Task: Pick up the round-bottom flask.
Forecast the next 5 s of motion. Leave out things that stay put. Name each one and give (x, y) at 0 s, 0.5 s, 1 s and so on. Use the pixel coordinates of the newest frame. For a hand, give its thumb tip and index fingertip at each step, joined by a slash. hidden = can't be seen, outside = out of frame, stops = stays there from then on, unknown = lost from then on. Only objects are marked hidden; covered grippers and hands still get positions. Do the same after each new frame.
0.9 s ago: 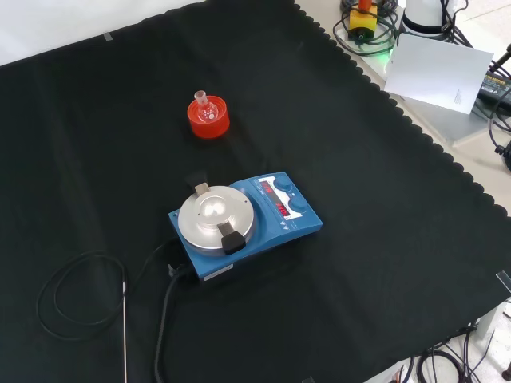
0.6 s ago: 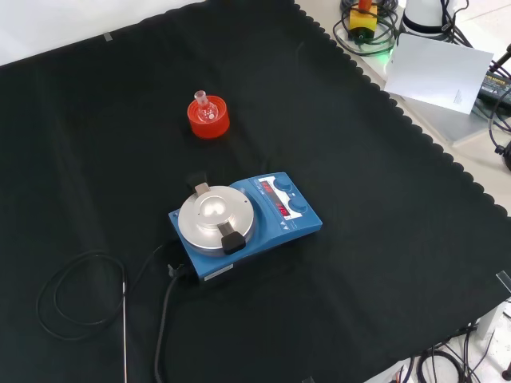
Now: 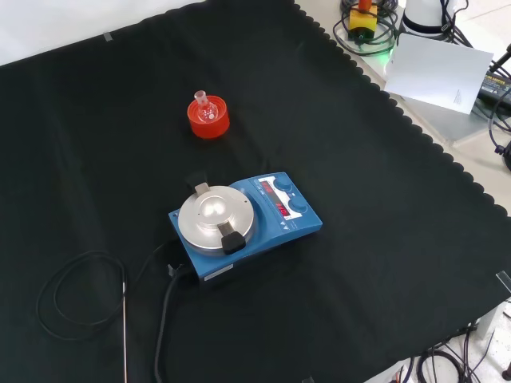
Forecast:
white and black robot hand: outside outside outside (214, 33)/(163, 18) (208, 47)/(161, 34) (214, 78)/(164, 66) (216, 99)/(167, 91) (214, 102)/(173, 94) (213, 104)/(179, 97) (211, 104)/(182, 97) (211, 104)/(184, 97)

